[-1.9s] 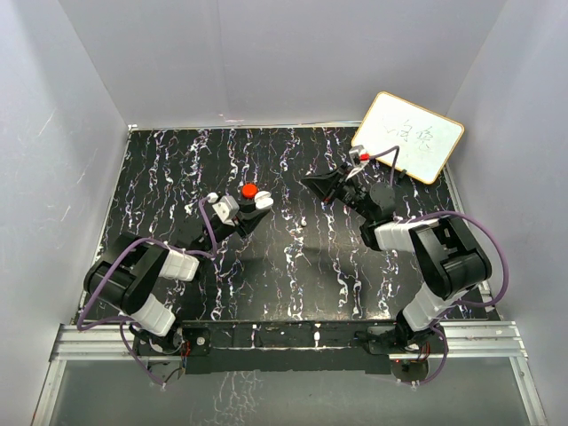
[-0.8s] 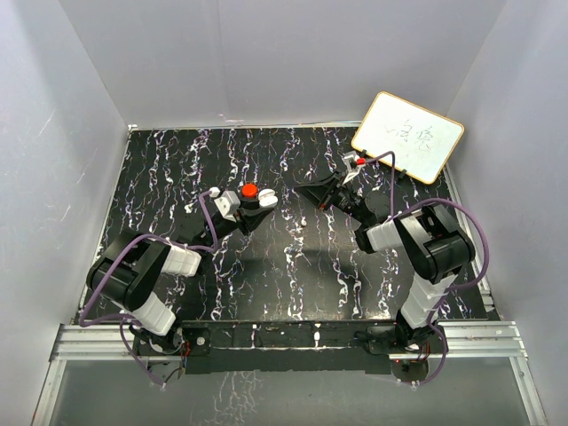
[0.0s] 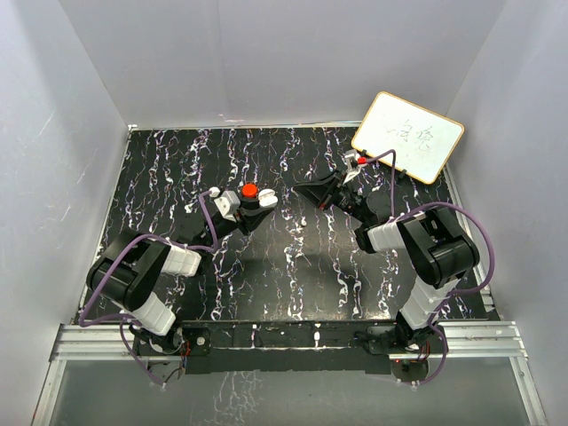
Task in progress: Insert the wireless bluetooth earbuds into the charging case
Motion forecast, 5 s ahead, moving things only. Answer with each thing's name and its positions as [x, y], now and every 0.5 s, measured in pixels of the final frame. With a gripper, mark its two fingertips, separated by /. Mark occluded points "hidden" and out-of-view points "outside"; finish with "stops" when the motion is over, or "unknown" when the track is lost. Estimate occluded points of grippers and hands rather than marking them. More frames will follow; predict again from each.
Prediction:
white charging case: [267, 199] [267, 199] [267, 199] [267, 199] [267, 198] [266, 197] [267, 196] [271, 197] [267, 193] [252, 184] [251, 184]
robot's left gripper: [271, 203]/[274, 207] [271, 203]/[274, 207] [271, 203]/[273, 207] [271, 203]/[273, 207] [271, 203]/[273, 207] [271, 202]/[273, 206] [272, 200]/[274, 204] [276, 202]/[278, 206] [270, 198]/[273, 202] [256, 186]/[260, 190] [256, 187]/[260, 190]
robot's right gripper: [294, 186]/[295, 185] [294, 186]/[295, 185] [294, 186]/[295, 185] [294, 186]/[295, 185] [294, 186]/[294, 186] [289, 181]/[290, 180] [281, 186]/[281, 185] [273, 193]/[274, 192] [280, 186]/[280, 185] [282, 188]/[283, 188] [281, 207]/[281, 206]

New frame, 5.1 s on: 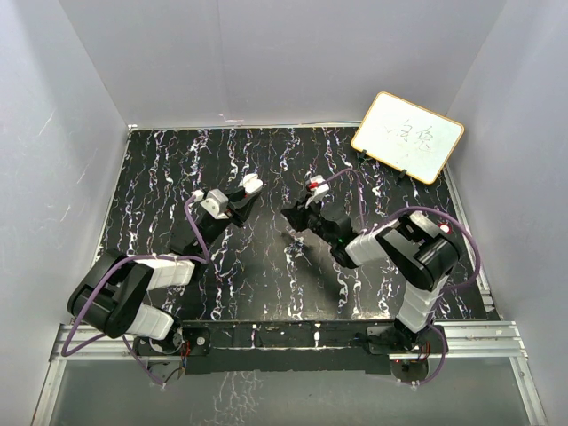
robot's right gripper: [282, 209]/[282, 209] [280, 214]/[280, 214] [273, 211]/[274, 211] [276, 214]/[276, 213] [272, 216]/[282, 212] [272, 208]/[284, 202] [283, 211]/[292, 204] [280, 224]/[287, 218] [279, 226]/[284, 221] stops

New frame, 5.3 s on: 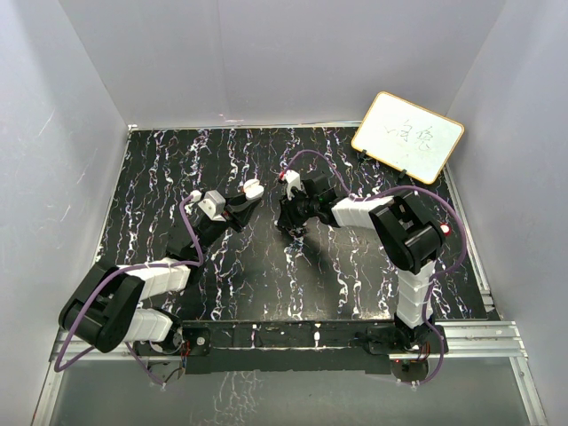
white charging case: [253, 189] [254, 188] [255, 187] [261, 186] [266, 189] stops
white earbud: [278, 224] [289, 206] [300, 188] [288, 188] [277, 190] [270, 192] [268, 194] stops
robot's left gripper: [257, 193]/[261, 197] [257, 193]/[261, 197] [259, 192]/[262, 195] [266, 187]/[269, 190] [272, 194]/[274, 198] stops
robot's right gripper: [277, 222]/[279, 221] [280, 221]/[281, 221] [301, 189]/[301, 189] [297, 185]/[297, 185] [277, 186]/[277, 186] [271, 190]/[271, 190] [268, 193]/[268, 193] [268, 193]/[268, 193] [268, 193]/[269, 193] [268, 194]/[270, 192] [275, 193]/[282, 185]

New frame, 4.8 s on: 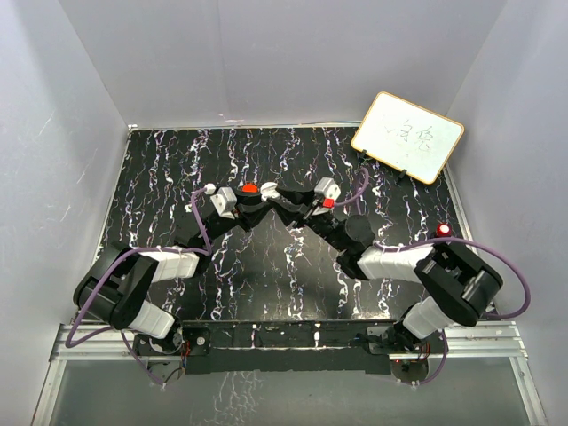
white charging case: [270, 191] [262, 189] [259, 189] stops
white earbud: hidden [304, 222] [304, 222] [304, 222] [304, 222] [302, 223] [296, 223] [292, 223] hidden hidden hidden
robot's left gripper: [274, 197]/[276, 201] [266, 196]/[269, 200] [263, 193]/[266, 197] stops
robot's right gripper: [269, 196]/[275, 189] [301, 178]/[314, 170] [306, 193]/[322, 189] [310, 215]/[326, 211] [311, 223]/[327, 219] [306, 221]/[322, 216] [300, 221]/[315, 216] [294, 223]/[310, 218] [288, 219]/[300, 213] [287, 227]/[296, 221] [287, 226]/[294, 221]

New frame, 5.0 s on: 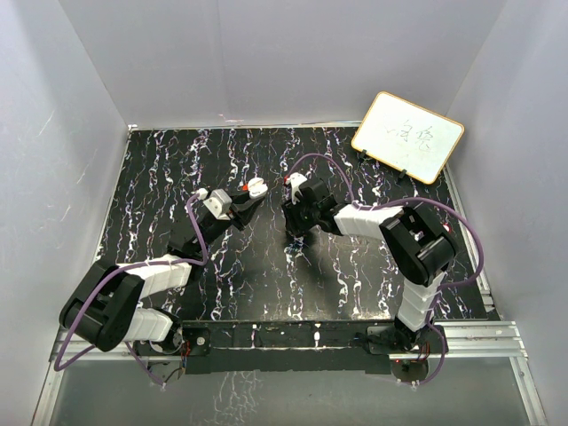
robot's right gripper: [287, 226]/[294, 221] [284, 228]/[290, 224] [282, 226]/[288, 222] [283, 221]/[289, 217] [284, 225]/[290, 221] [282, 225]/[289, 222] [282, 225]/[287, 222] [283, 223]/[286, 222] [285, 222]/[286, 221] [290, 203]/[291, 202] [296, 188]/[296, 188]

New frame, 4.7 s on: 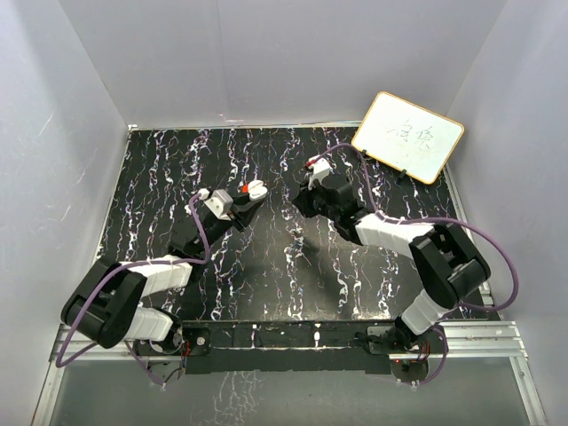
robot's right gripper: [293, 200]/[294, 200] [296, 190]/[296, 190] [297, 204]/[297, 204] [299, 206]/[309, 203] [300, 209]/[310, 206] [296, 210]/[305, 207] [298, 207]/[305, 205] [303, 206]/[309, 205] stops

